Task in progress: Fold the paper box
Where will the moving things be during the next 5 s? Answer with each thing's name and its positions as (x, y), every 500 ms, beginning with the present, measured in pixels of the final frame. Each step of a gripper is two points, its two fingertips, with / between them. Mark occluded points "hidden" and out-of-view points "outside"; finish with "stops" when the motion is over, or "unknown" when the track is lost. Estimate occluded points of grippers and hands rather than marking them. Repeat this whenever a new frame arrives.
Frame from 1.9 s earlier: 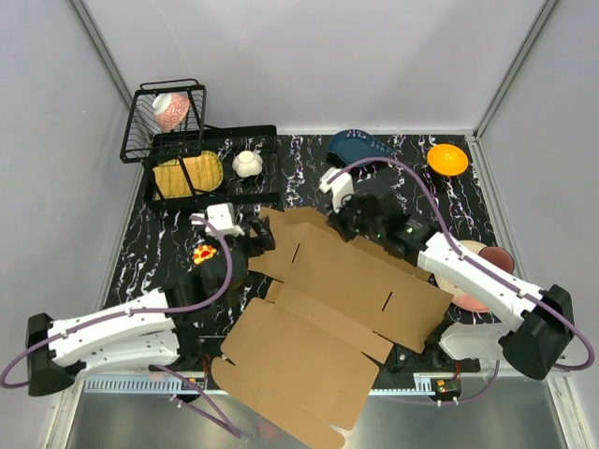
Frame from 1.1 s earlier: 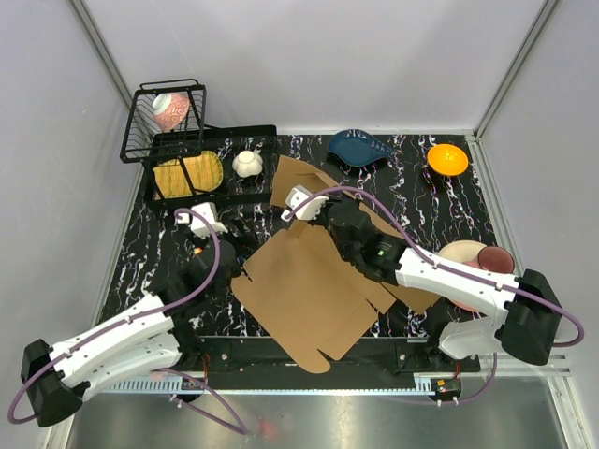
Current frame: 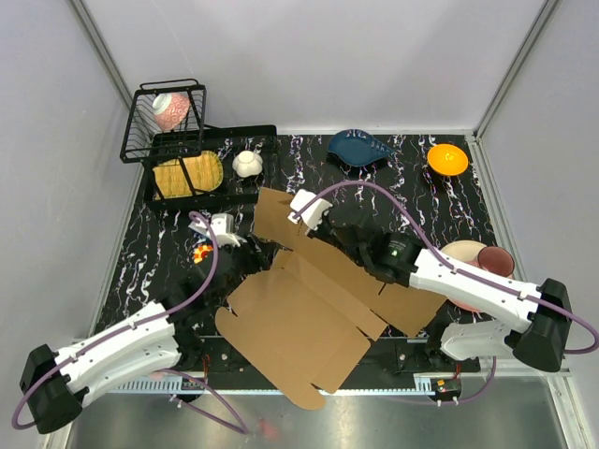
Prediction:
brown cardboard box blank: (320, 297) (314, 309) (313, 309) (317, 301) (320, 298) (337, 273) (343, 270) (350, 271) (355, 273) stops
robot's left gripper: (253, 242)/(273, 241) (244, 245)/(265, 242) (243, 245)/(267, 241) (242, 246)/(265, 242) (237, 245)/(259, 239) (238, 239)/(261, 233) (238, 235)/(261, 228) (242, 222)/(267, 214) (266, 197)/(291, 196) (286, 195)/(305, 198) (304, 172)/(319, 180)
robot's right gripper: (321, 212)/(321, 212) (303, 241)/(303, 241) (302, 246)/(305, 242) (308, 237)/(311, 233) (323, 222)/(323, 222) (326, 207)/(326, 207) (333, 213)/(333, 213) (350, 208)/(350, 208) (361, 206)/(361, 206) stops

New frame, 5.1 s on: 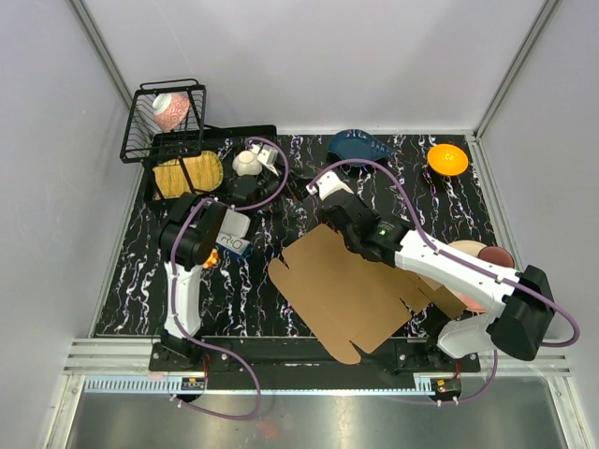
robot's left gripper: (304, 168)/(319, 177) (308, 151)/(322, 162) (323, 161)/(329, 167) (320, 177)/(321, 178) (320, 180)/(320, 180) (327, 179)/(328, 179) (313, 168)/(322, 177) (314, 164)/(327, 179) (324, 160)/(331, 178) (327, 177)/(328, 182) (325, 189)/(325, 189)

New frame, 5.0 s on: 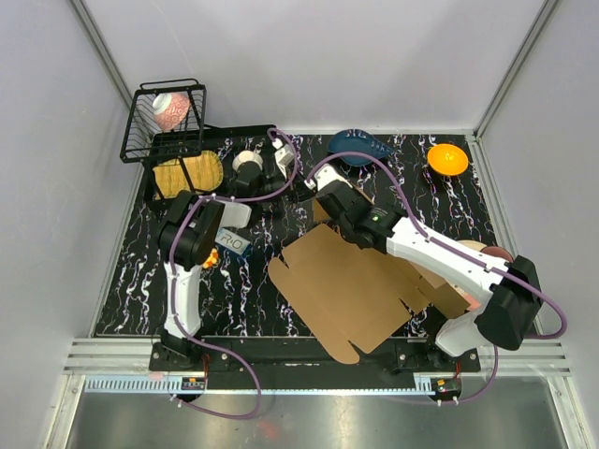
robot's left gripper: (325, 190)/(325, 190) (326, 193)/(326, 193) (332, 208)/(332, 208) (330, 207)/(330, 207) (334, 214)/(335, 214) (338, 219)/(343, 222) (330, 223)/(336, 229) (307, 210)/(313, 215) (324, 210)/(331, 217) (307, 213)/(314, 218) (324, 199)/(332, 206)

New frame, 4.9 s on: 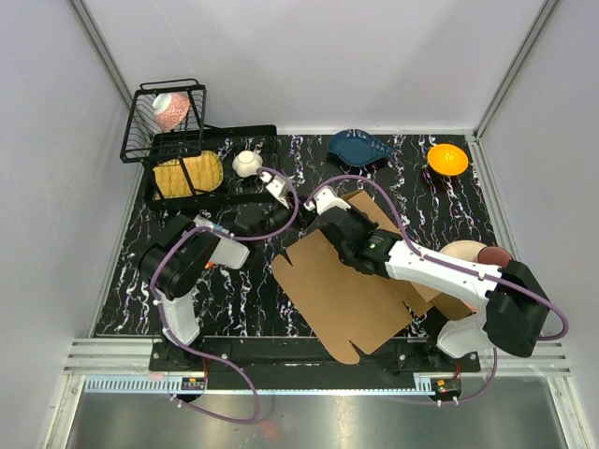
brown cardboard box blank: (361, 276) (361, 276) (361, 276) (361, 276) (361, 276) (361, 276) (361, 276) (357, 276) (352, 275) (347, 274) (339, 273)
robot's left gripper: (318, 198)/(325, 204) (330, 202)/(338, 211) (324, 214)/(332, 224) (330, 216)/(338, 225) (334, 215)/(343, 226) (347, 211)/(358, 225) (353, 207)/(354, 209) (356, 201)/(357, 202) (347, 202)/(347, 202) (343, 198)/(343, 198) (324, 200)/(324, 200)
robot's right gripper: (363, 216)/(363, 216) (363, 215)/(363, 215) (363, 215)/(363, 215) (363, 215)/(363, 215) (363, 215)/(363, 215) (363, 215)/(363, 215) (364, 215)/(364, 215) (361, 215)/(361, 215) (341, 224)/(355, 213) (346, 220)/(372, 204) (362, 199)/(365, 198)

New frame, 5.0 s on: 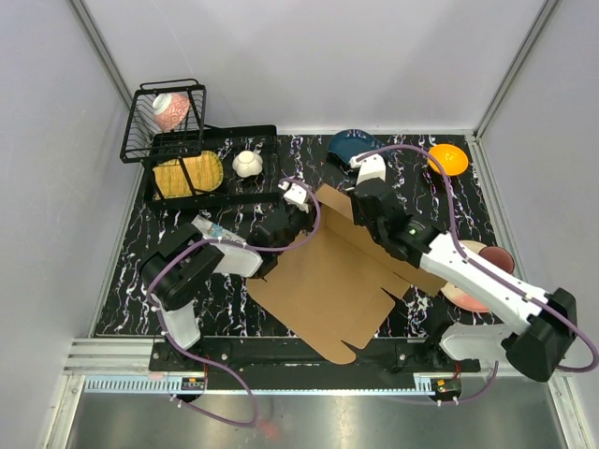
brown cardboard box blank: (339, 273) (337, 273) (338, 271) (338, 271) (338, 268) (341, 267) (341, 266) (341, 265) (349, 259) (354, 254) (336, 265)
robot's left gripper: (320, 200)/(320, 200) (308, 204)/(308, 204) (306, 205)/(314, 207) (305, 215)/(312, 217) (309, 211)/(312, 212) (315, 209)/(315, 209) (306, 213)/(314, 214) (305, 204)/(316, 205) (315, 197)/(320, 197) (318, 198)/(318, 198) (294, 208)/(294, 208)
robot's right gripper: (359, 200)/(360, 199) (339, 203)/(340, 202) (337, 201)/(339, 200) (337, 200)/(338, 200) (336, 200)/(337, 200) (335, 201)/(336, 200) (332, 204)/(333, 203) (332, 204)/(333, 203) (331, 203)/(333, 202) (333, 214)/(334, 213) (325, 201)/(346, 193)

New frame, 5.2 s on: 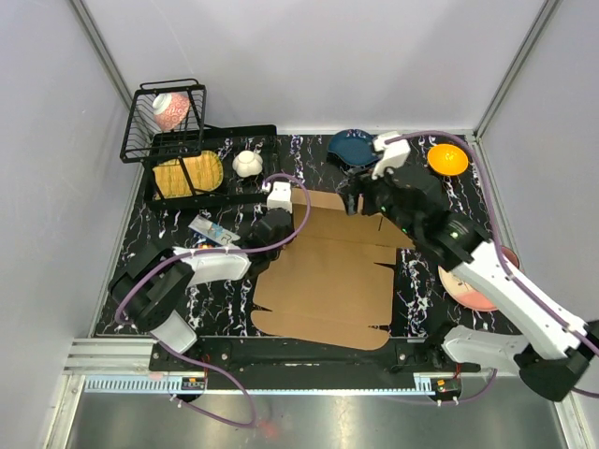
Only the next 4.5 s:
brown cardboard box blank: (329, 268) (325, 279) (322, 287) (320, 288) (318, 289) (316, 289) (320, 283) (318, 285) stops
robot's left gripper: (287, 213)/(287, 213) (284, 223)/(284, 223) (282, 225)/(282, 225) (279, 225)/(279, 225) (277, 225)/(277, 225) (276, 225)/(276, 225) (275, 222)/(275, 222) (273, 224)/(273, 224) (272, 224)/(272, 224) (283, 221)/(283, 221)
robot's right gripper: (340, 188)/(364, 180) (377, 223)/(401, 216) (389, 227)/(411, 214) (384, 227)/(400, 213) (385, 222)/(394, 213) (388, 220)/(391, 218) (388, 216)/(389, 215) (385, 220)/(387, 218) (381, 221)/(390, 216) (381, 220)/(400, 211)

